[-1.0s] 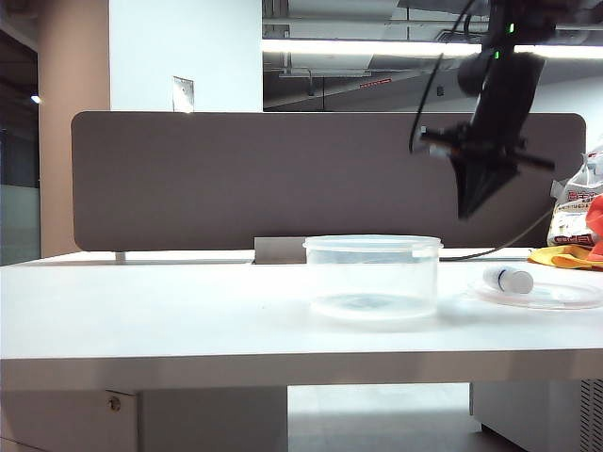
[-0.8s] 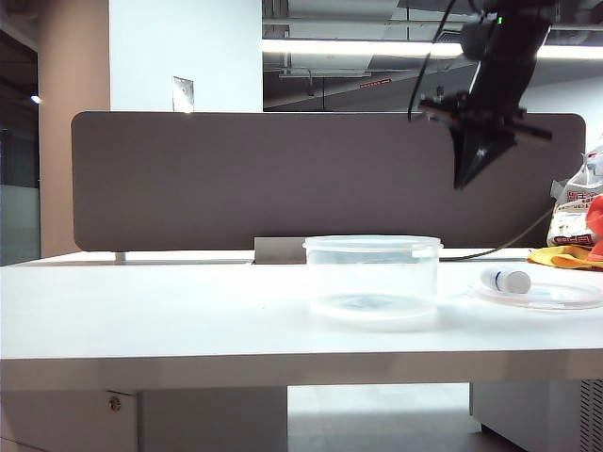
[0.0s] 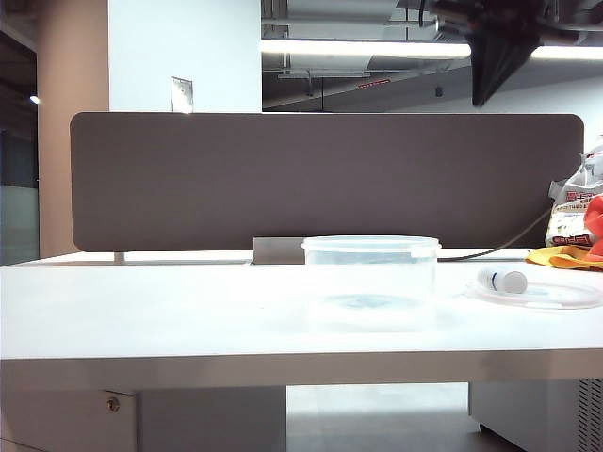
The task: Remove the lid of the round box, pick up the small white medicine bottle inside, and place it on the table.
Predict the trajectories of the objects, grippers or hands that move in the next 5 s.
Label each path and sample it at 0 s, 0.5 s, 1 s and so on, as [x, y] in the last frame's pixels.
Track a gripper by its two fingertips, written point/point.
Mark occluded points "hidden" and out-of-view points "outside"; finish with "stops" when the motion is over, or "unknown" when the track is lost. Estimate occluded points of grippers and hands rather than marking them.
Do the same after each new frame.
robot's right gripper: [474, 102]/[477, 103] [488, 54]/[492, 55] [517, 40]/[520, 41] [573, 58]/[577, 60] outside stops

